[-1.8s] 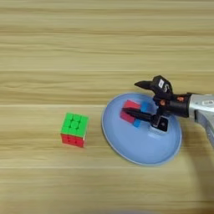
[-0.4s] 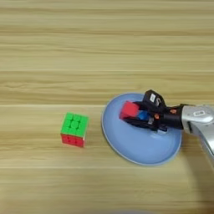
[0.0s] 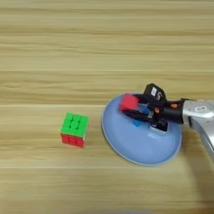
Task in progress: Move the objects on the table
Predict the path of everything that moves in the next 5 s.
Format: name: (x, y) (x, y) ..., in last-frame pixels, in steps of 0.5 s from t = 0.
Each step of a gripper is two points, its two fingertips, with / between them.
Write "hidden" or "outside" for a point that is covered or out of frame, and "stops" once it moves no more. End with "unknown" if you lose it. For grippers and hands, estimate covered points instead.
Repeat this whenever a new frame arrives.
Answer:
red cube: (128, 103) (99, 95) (85, 101) (81, 103) (80, 106) stops
black robot gripper: (130, 96)/(122, 111) (102, 87)/(93, 104) (87, 93)/(78, 110) (83, 96)/(75, 111) (81, 93)/(74, 112) (86, 72)/(73, 97) (119, 61)/(104, 85) (140, 71)/(126, 94) (145, 84)/(132, 107) (147, 90)/(132, 113) (148, 95)/(132, 117)

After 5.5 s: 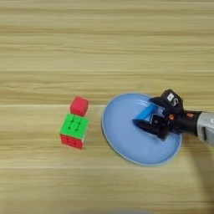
blue rectangular block: (145, 114) (144, 115) (143, 114) (139, 101) (121, 91) (105, 84) (101, 85) (98, 87) (96, 86) (94, 86) (93, 86)
black robot gripper: (149, 100)/(132, 121) (148, 103)/(132, 123) (146, 103)/(132, 122) (141, 90)/(127, 110) (123, 80)/(109, 100) (109, 73)/(95, 93) (105, 75)/(90, 93) (105, 74)/(90, 91) (109, 64)/(92, 83) (112, 54)/(95, 75) (120, 53)/(105, 78)

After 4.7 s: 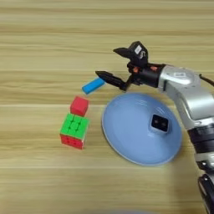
small black and silver camera cube: (159, 124) (159, 124) (159, 124) (159, 124) (159, 124) (159, 125) (156, 118) (151, 106) (143, 92) (129, 77) (122, 74)
black robot gripper: (113, 50)/(96, 72) (130, 60)/(116, 85) (147, 75)/(139, 103) (153, 89)/(148, 120) (155, 105)/(152, 135) (156, 114)/(154, 136) (154, 109)/(151, 127) (149, 97)/(146, 114) (143, 85)/(138, 99) (130, 70)/(123, 82) (124, 68)/(116, 78)

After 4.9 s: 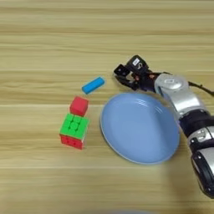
small black and silver camera cube: (121, 73) (124, 78) stops
light blue plate: (140, 128) (140, 128) (139, 128) (139, 128) (139, 128) (139, 128) (139, 128) (139, 128) (140, 135) (142, 147) (145, 157)
black robot gripper: (124, 67)/(115, 77) (126, 72)/(117, 82) (131, 53)/(115, 68) (135, 45)/(118, 67) (122, 67)/(114, 98) (112, 94)/(110, 131) (119, 101)/(115, 134) (123, 113)/(121, 146) (126, 127)/(130, 163) (131, 140)/(141, 179) (135, 151)/(151, 193)

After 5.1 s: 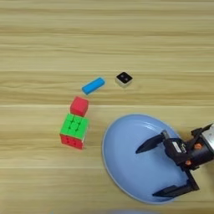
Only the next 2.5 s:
light blue plate: (146, 159) (147, 170) (138, 181) (128, 182) stops
black robot gripper: (136, 153)/(152, 195) (122, 166)/(144, 210) (101, 177)/(129, 212) (91, 186)/(123, 212) (93, 179)/(123, 212) (84, 107)/(93, 150)

